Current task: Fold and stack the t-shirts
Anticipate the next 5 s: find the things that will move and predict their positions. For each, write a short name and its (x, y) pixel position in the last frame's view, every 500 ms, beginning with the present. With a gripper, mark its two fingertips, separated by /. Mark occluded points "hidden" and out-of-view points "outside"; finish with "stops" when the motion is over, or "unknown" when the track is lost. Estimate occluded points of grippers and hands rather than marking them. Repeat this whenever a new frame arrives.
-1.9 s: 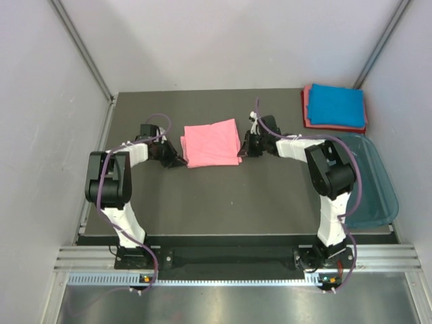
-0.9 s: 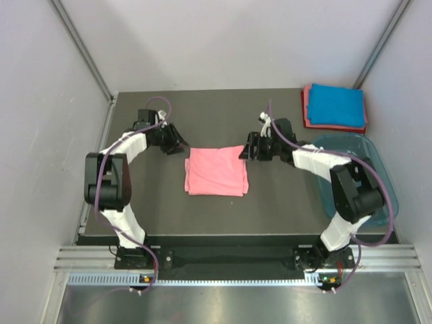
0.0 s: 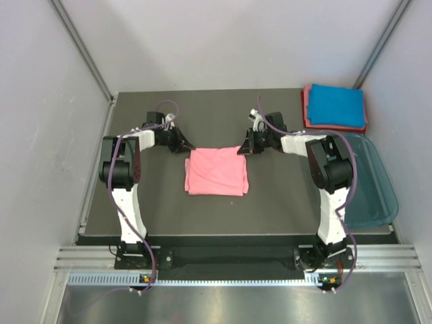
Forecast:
folded pink t-shirt: (217, 171) (212, 164) (207, 162) (204, 161) (204, 161) (204, 162) (204, 162) (205, 162) (205, 163) (220, 157) (239, 147)
robot's left gripper: (195, 148)/(195, 148) (186, 133)/(186, 133) (174, 148)/(174, 148) (164, 141)/(168, 137) (187, 169)/(190, 166) (185, 181)/(189, 178) (179, 153)/(186, 150) (176, 154)/(189, 150) (171, 149)/(185, 145) (163, 145)/(178, 142) (163, 145)/(178, 141)
robot's right gripper: (238, 153)/(238, 153) (234, 145)/(234, 145) (230, 142)/(233, 142) (225, 142)/(233, 142) (213, 151)/(223, 149) (213, 152)/(222, 150) (213, 154)/(222, 152) (214, 154)/(221, 152) (218, 156)/(218, 156) (235, 151)/(235, 151) (254, 138)/(254, 138)

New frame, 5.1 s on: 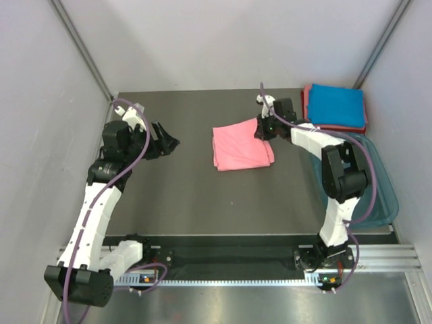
folded pink t-shirt: (242, 145) (272, 124) (302, 102) (320, 102) (329, 100) (330, 103) stops
robot's left gripper: (163, 145)/(178, 141) (167, 147)/(182, 142) (171, 147)/(185, 142) (173, 145)/(187, 139) (180, 145)/(192, 139) (189, 146)/(201, 140) (190, 145)/(202, 139) (191, 145)/(202, 139) (191, 143)/(203, 137) stops
robot's right gripper: (257, 135)/(257, 135) (282, 111)/(282, 111) (309, 91)/(309, 91) (326, 86)/(326, 85) (346, 95)/(346, 95) (347, 93)/(348, 93) (350, 94)/(351, 94) (352, 95)/(359, 97) (355, 97)/(357, 98) (349, 124)/(350, 124) (351, 119)/(360, 124)

